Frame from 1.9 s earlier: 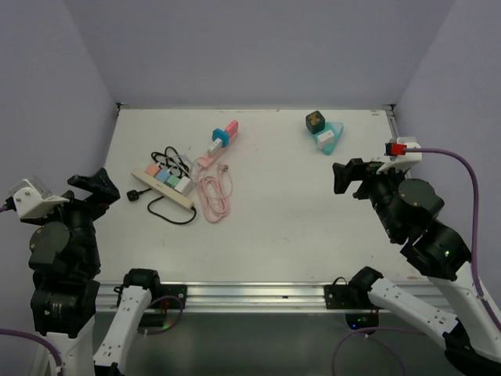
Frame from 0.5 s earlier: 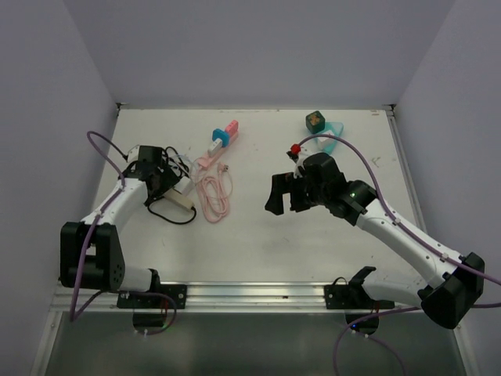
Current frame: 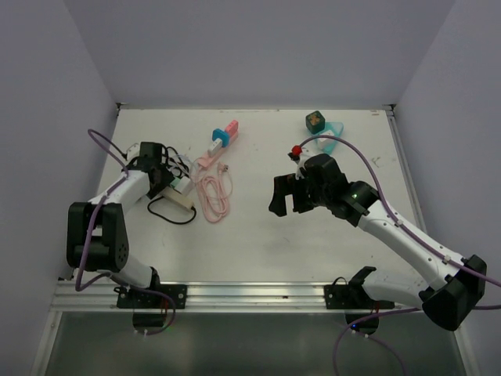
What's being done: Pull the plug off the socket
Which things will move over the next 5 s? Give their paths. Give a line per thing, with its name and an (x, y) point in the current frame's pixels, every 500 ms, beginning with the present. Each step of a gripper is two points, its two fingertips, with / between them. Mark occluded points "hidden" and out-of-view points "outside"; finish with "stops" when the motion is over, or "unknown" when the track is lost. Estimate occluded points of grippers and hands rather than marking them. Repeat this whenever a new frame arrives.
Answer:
beige power strip: (162, 189) (160, 189) (157, 196) (165, 187) (218, 195) (232, 204) (239, 207) stops
orange plug: hidden hidden (156, 168) (164, 155) (232, 168) (249, 182) (258, 187) (257, 186) (260, 188) (260, 189) (256, 186)
light blue plug: hidden (164, 175) (161, 178) (170, 169) (232, 183) (246, 197) (254, 202) stops
green plug: (173, 181) (173, 181) (168, 187) (177, 181) (232, 199) (244, 212) (251, 217) stops
white plug: (184, 186) (184, 186) (175, 196) (184, 194) (230, 215) (239, 227) (245, 232) stops
robot's left gripper: (155, 192)/(167, 182) (158, 190)/(164, 184) (148, 191)/(155, 186) (157, 181)/(165, 177) (220, 193)/(228, 194) (235, 206)/(243, 209) (237, 205)/(244, 208) (235, 203)/(244, 207) (233, 171)/(257, 179) (238, 172)/(258, 178) (246, 172)/(253, 174)
robot's right gripper: (270, 207)/(294, 200) (270, 209)/(294, 201) (271, 209)/(295, 202) (270, 207)/(294, 200) (263, 198)/(286, 193) (259, 184)/(280, 184) (254, 188)/(269, 190) (254, 190)/(260, 190) stops

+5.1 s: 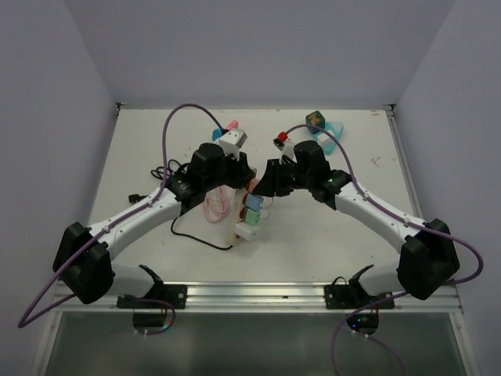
beige power strip: (243, 206) (242, 197) (243, 190) (208, 182) (184, 176) (192, 191) (196, 196) (198, 197) (200, 197) stops
orange plug: (256, 186) (257, 177) (261, 170) (279, 166) (302, 173) (302, 196) (298, 201) stops
light blue plug: (254, 201) (255, 193) (256, 185) (221, 176) (197, 172) (206, 184) (210, 189) (212, 190) (214, 191) stops
green plug: (251, 216) (252, 208) (253, 200) (220, 190) (198, 186) (208, 199) (212, 204) (215, 205) (217, 206) stops
white plug: (247, 231) (247, 223) (249, 215) (218, 204) (198, 200) (207, 213) (210, 218) (213, 219) (215, 221) stops
robot's left gripper: (246, 170)/(252, 172) (244, 159)/(251, 162) (246, 149)/(253, 152) (181, 144)/(189, 146) (181, 148)/(191, 149) (189, 159)/(198, 161) (195, 164)/(203, 165) (199, 166)/(207, 168) (200, 166)/(208, 168) (201, 166)/(209, 168) (196, 169)/(215, 172)
robot's right gripper: (254, 192)/(259, 191) (255, 184)/(261, 182) (259, 174)/(265, 173) (284, 170)/(290, 169) (299, 178)/(306, 179) (296, 195)/(303, 198) (300, 192)/(320, 201) (257, 176)/(276, 172) (217, 199)/(232, 188) (215, 199)/(219, 194) (216, 199)/(221, 195)

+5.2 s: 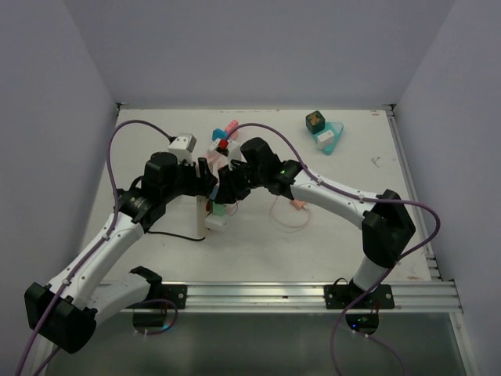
beige power strip: (203, 198) (205, 199) (210, 199) (216, 192) (193, 174) (182, 172) (187, 178) (194, 183) (202, 186) stops
light blue plug: (218, 193) (220, 193) (224, 192) (233, 187) (253, 185) (271, 193) (283, 201) stops
green plug: (219, 208) (221, 208) (226, 208) (232, 201) (206, 185) (197, 182) (207, 187) (213, 194) (219, 195) stops
white plug: (217, 222) (219, 223) (224, 223) (229, 216) (205, 197) (197, 195) (208, 201) (214, 208) (220, 209) stops
robot's left gripper: (198, 177)/(217, 179) (205, 177)/(214, 178) (209, 176)/(217, 178) (216, 166)/(225, 169) (177, 157)/(187, 159) (173, 156)/(183, 157) (185, 164)/(195, 166) (190, 171)/(199, 173) (199, 173)/(208, 174) (204, 169)/(212, 170) (200, 165)/(216, 168)
robot's right gripper: (217, 200)/(221, 196) (217, 200)/(222, 196) (223, 202)/(228, 198) (232, 193)/(237, 189) (258, 193)/(263, 189) (283, 190)/(289, 189) (281, 202)/(289, 203) (281, 191)/(300, 193) (236, 191)/(254, 178) (217, 204)/(229, 191) (220, 199)/(225, 194)

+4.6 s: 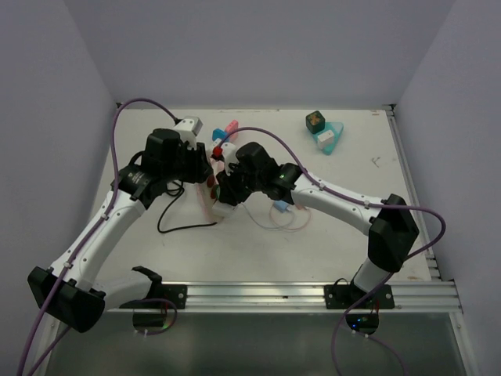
beige power strip: (206, 183) (204, 186) (203, 191) (203, 192) (210, 187) (216, 177) (181, 174) (185, 177) (191, 180) (197, 181) (197, 177)
green plug: (222, 193) (221, 195) (219, 198) (219, 198) (225, 195) (238, 189) (270, 189) (267, 205) stops
white plug: (224, 208) (220, 211) (217, 214) (217, 215) (224, 212) (228, 203) (195, 196) (201, 197) (208, 201) (213, 204) (214, 199)
robot's left gripper: (204, 168)/(213, 170) (193, 160)/(218, 162) (197, 177)/(216, 178) (204, 177)/(212, 179) (208, 170)/(217, 172) (215, 161)/(223, 163) (178, 161)/(187, 163) (182, 162)/(192, 164) (190, 166)/(199, 167) (198, 168)/(207, 170) (196, 162)/(205, 164)
robot's right gripper: (221, 199)/(225, 194) (220, 201)/(225, 197) (215, 205)/(220, 201) (215, 205)/(220, 201) (222, 202)/(227, 198) (238, 195)/(243, 191) (269, 194)/(274, 192) (263, 210)/(268, 210) (261, 205)/(278, 207) (236, 196)/(254, 185) (228, 192)/(247, 196)

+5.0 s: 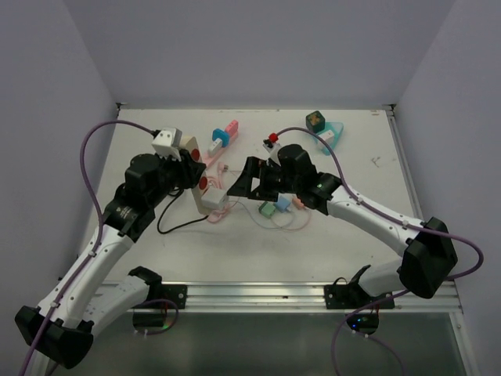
beige power strip: (197, 176) (198, 171) (200, 170) (194, 166) (187, 159) (179, 153) (195, 159) (201, 161) (198, 165) stops
white plug: (214, 199) (216, 193) (218, 191) (213, 186) (204, 178) (195, 170) (215, 178) (221, 181) stops
robot's left gripper: (196, 162)/(205, 164) (193, 159)/(202, 160) (196, 157)/(205, 159) (192, 156)/(201, 157) (198, 150)/(209, 152) (173, 145)/(183, 146) (193, 150)/(203, 150) (195, 150)/(205, 150) (190, 158)/(211, 158) (197, 173)/(215, 172) (201, 169)/(210, 168)
robot's right gripper: (228, 192)/(247, 196) (217, 183)/(232, 196) (214, 184)/(223, 195) (214, 185)/(220, 192) (239, 180)/(242, 187) (254, 182)/(257, 187) (219, 173)/(232, 185) (216, 178)/(222, 183) stops

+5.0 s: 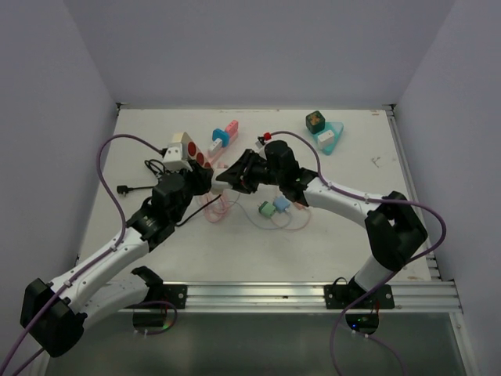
beige power strip: (199, 165) (209, 160) (182, 151) (174, 160) (170, 173) (161, 170) (153, 161) stops
white plug: (222, 181) (240, 180) (259, 180) (281, 200) (288, 214) (294, 217) (298, 215) stops
robot's left gripper: (201, 169)/(210, 168) (212, 164)/(221, 165) (173, 153)/(184, 153) (172, 166)/(182, 166) (168, 182)/(178, 182) (158, 174)/(166, 172) (144, 162)/(156, 158) (144, 149)/(166, 141) (184, 155)/(205, 155) (195, 141)/(214, 146) (204, 154)/(219, 160)
robot's right gripper: (217, 179)/(222, 185) (234, 177)/(238, 183) (257, 179)/(262, 185) (280, 200)/(286, 204) (281, 208)/(289, 212) (288, 204)/(306, 209) (296, 187)/(318, 190) (298, 182)/(321, 185) (295, 178)/(317, 179) (294, 180)/(316, 181) (291, 183)/(312, 184)

